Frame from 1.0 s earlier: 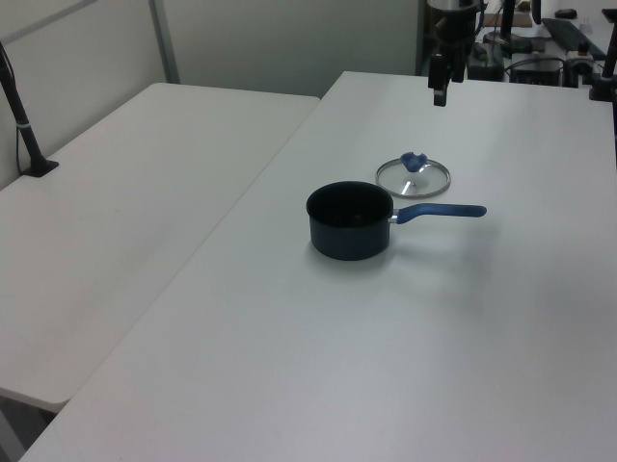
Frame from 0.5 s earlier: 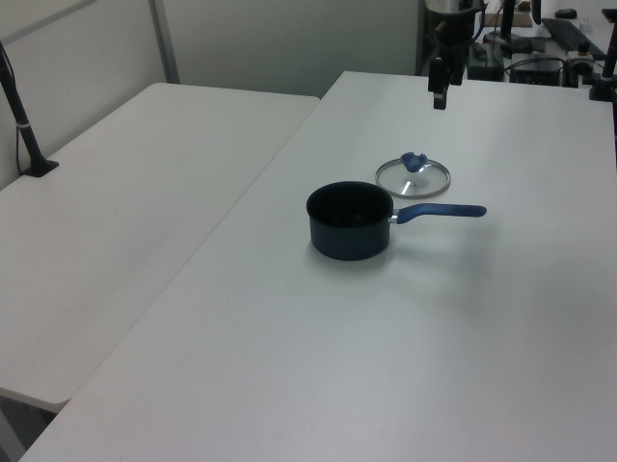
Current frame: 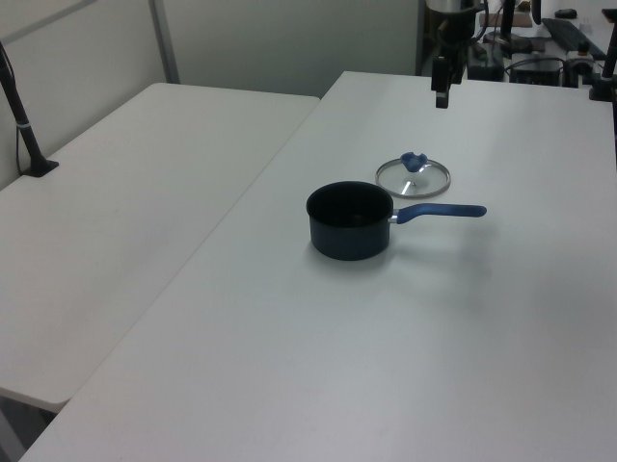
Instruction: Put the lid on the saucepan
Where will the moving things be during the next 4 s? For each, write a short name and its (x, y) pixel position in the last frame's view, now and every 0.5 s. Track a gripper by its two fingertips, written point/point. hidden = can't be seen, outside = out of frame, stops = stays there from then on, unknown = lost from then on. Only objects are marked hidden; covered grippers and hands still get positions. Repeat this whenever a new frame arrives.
glass lid with blue knob: (413, 176) (413, 176) (413, 176) (413, 175) (405, 165) (382, 159) (352, 180) (348, 191) (349, 200)
robot gripper: (442, 107)/(456, 83) (426, 130)/(438, 107) (414, 154)/(426, 131) (410, 167)/(419, 152) (404, 160)/(409, 150) (382, 154)/(388, 144) (352, 173)/(359, 163) (346, 185)/(354, 174) (343, 197)/(356, 171)

